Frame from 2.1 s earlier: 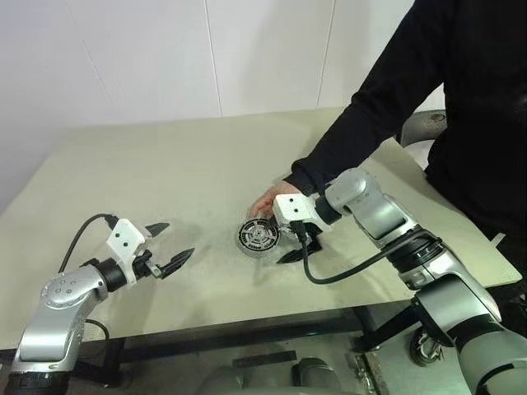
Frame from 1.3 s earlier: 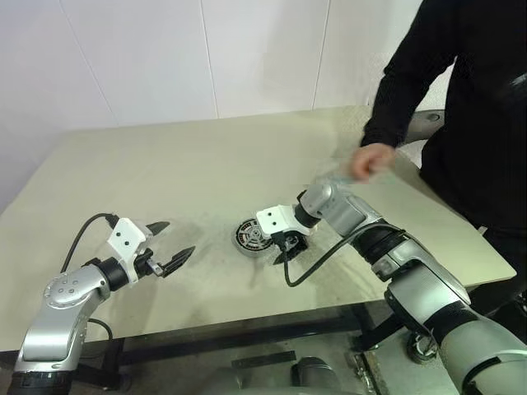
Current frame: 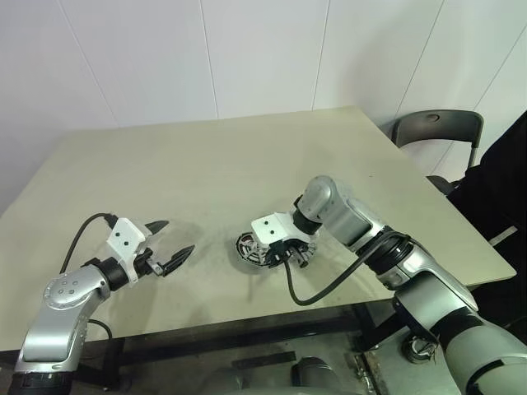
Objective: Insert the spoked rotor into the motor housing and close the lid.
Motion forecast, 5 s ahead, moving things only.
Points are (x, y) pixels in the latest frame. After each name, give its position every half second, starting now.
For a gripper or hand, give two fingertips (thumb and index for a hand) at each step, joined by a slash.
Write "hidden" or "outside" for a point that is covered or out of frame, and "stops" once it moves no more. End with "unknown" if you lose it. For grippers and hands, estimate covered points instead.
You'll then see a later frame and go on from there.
round gray motor lid: (298, 243) (293, 248) (294, 248) (295, 248) (297, 248) (296, 246) (288, 240) (278, 236) (258, 242) (250, 250) (250, 251)
right gripper: (268, 263)/(266, 257) (260, 271)/(258, 264) (280, 241)/(279, 220) (307, 217)/(310, 192) (334, 247)/(336, 241) (315, 247)/(316, 243) (302, 237)/(302, 234) (285, 231)/(285, 229) (260, 242)/(260, 239) (260, 245)/(260, 242) (291, 225)/(291, 223)
human hand: outside outside outside outside outside outside outside outside outside (414, 157)/(401, 166) (247, 209)/(235, 222)

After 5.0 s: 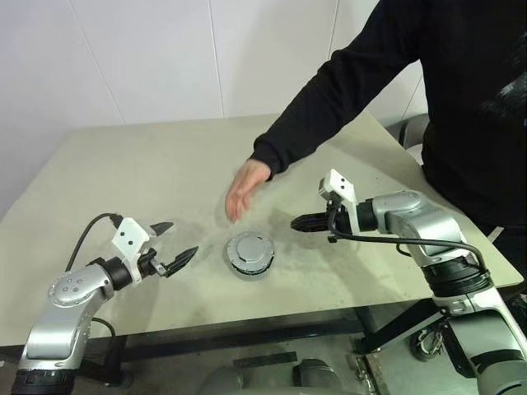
round gray motor lid: (250, 251) (268, 244) (292, 240) (289, 239) (273, 236) (257, 245) (250, 252) stops
right gripper: (291, 225)/(291, 223) (308, 228)/(308, 225) (312, 230)/(312, 228) (311, 233)/(311, 231) (276, 230)/(276, 228) (256, 242)/(256, 240) (247, 249)/(247, 247) (248, 247)/(248, 244) (255, 237)/(255, 234) (258, 249)/(261, 218) (245, 258)/(247, 226)
human hand: (247, 209)/(235, 222) (274, 218)/(259, 228) (349, 197)/(332, 212) (476, 174)/(469, 182) outside outside outside outside outside outside outside

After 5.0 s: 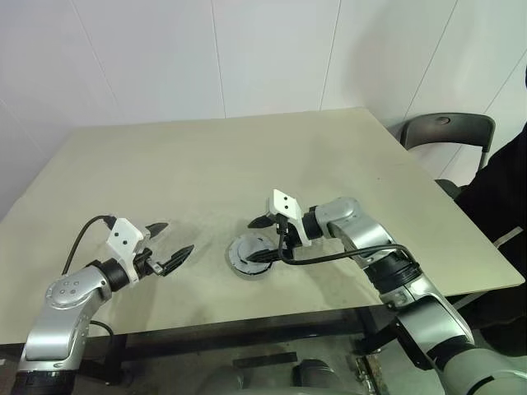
left gripper: (169, 223)/(194, 244) (169, 225)/(195, 247) (169, 226)/(194, 249) (169, 227)/(195, 249) (169, 227)/(195, 249) (169, 227)/(195, 249) (172, 229)/(198, 250) (185, 230)/(207, 250) (216, 236)/(221, 241) (225, 241)/(229, 244) (233, 245)/(236, 247)
right gripper: (245, 258)/(247, 226) (247, 263)/(249, 232) (245, 263)/(245, 237) stops

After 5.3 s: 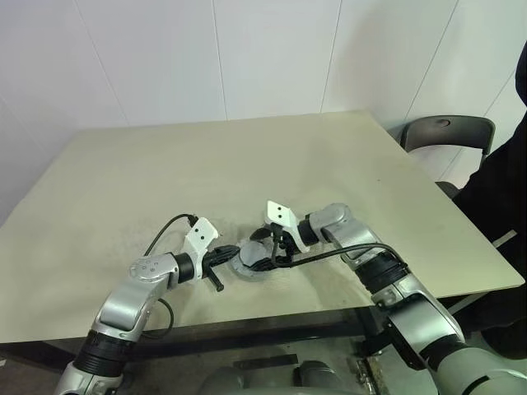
left gripper: (239, 248)/(240, 249) (239, 246)/(241, 248) (240, 247)/(241, 248) (239, 248)/(241, 249) (237, 247)/(239, 248) (236, 246)/(238, 248) (236, 239)/(238, 241) (222, 230)/(223, 232) (209, 231)/(211, 233) (205, 240)/(207, 243) (204, 244)/(206, 246)
right gripper: (248, 268)/(249, 239) (272, 238)/(277, 234) (270, 236)/(282, 246) (260, 248)/(275, 260) (258, 252)/(270, 262) (259, 253)/(267, 260) (258, 251)/(265, 258) (259, 244)/(269, 254) (274, 235)/(279, 230) (253, 254)/(256, 220) (247, 260)/(250, 229)

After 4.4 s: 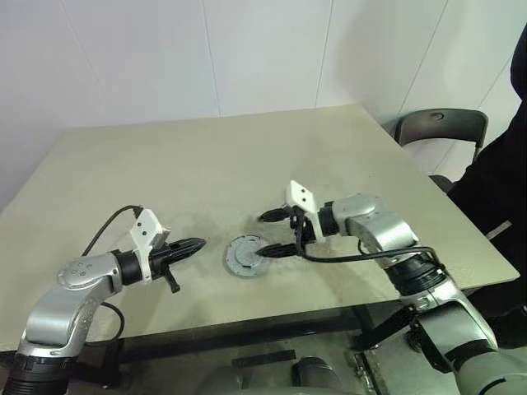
right gripper: (254, 253)/(258, 218) (248, 259)/(251, 227) (242, 265)/(244, 237) stops

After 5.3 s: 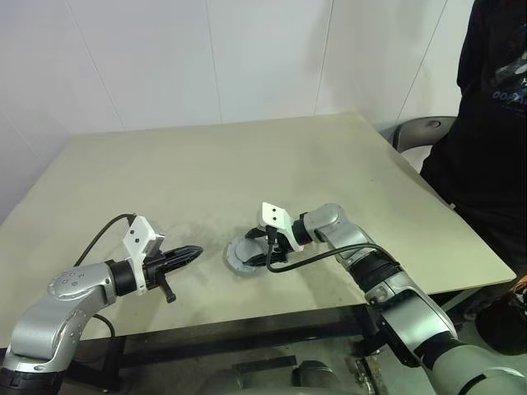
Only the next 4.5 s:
left gripper: (202, 247)/(203, 249) (202, 247)/(204, 249) (203, 246)/(205, 248) (209, 245)/(211, 247) (225, 248)/(227, 250) (233, 250)/(235, 252) (233, 250)/(235, 253) (236, 250)/(237, 252) (237, 248)/(238, 251) (235, 242)/(237, 245)
right gripper: (243, 263)/(245, 237) (241, 263)/(244, 236) (242, 263)/(244, 236) (244, 263)/(244, 237) (244, 263)/(244, 237) (245, 264)/(245, 237) (249, 266)/(249, 236) (263, 240)/(268, 226) (274, 234)/(283, 239) (268, 237)/(282, 247)

